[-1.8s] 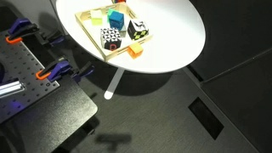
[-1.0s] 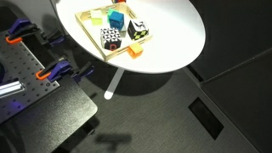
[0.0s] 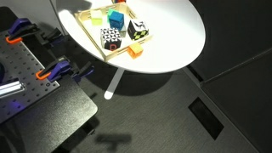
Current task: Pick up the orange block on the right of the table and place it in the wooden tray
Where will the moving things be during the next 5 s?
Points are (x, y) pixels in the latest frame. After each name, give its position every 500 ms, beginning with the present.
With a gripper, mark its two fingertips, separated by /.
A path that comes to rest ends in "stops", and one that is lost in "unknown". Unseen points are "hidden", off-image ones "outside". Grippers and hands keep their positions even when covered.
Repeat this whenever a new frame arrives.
gripper: outside outside outside outside outside outside (133, 15)/outside (139, 37)/(136, 22) (139, 44)/(143, 31) (136, 47)/(145, 37) (134, 50)/(144, 42)

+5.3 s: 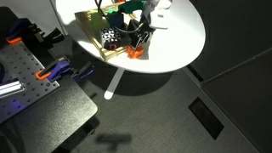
orange block: (135, 51) (135, 51) (135, 51) (135, 51) (135, 51) (135, 51) (135, 51) (135, 51) (138, 44) (138, 31) (132, 23)
gripper: (134, 50)/(144, 42) (133, 51)/(143, 43) (135, 49)/(145, 41) (132, 47)/(142, 39) (132, 49)/(142, 41) (130, 51)/(140, 43) (129, 53)/(139, 45) (131, 52)/(137, 47) (136, 45)/(141, 40) (137, 31)/(138, 24) (130, 20)/(128, 13)

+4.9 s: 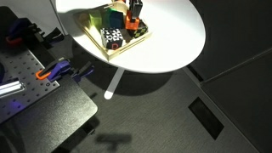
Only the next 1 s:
orange block: (133, 20) (129, 28) (126, 37)
blue block: (116, 20) (112, 22) (107, 25)
gripper: (132, 23)/(131, 15) (128, 18)/(123, 7) (124, 15)/(117, 2)

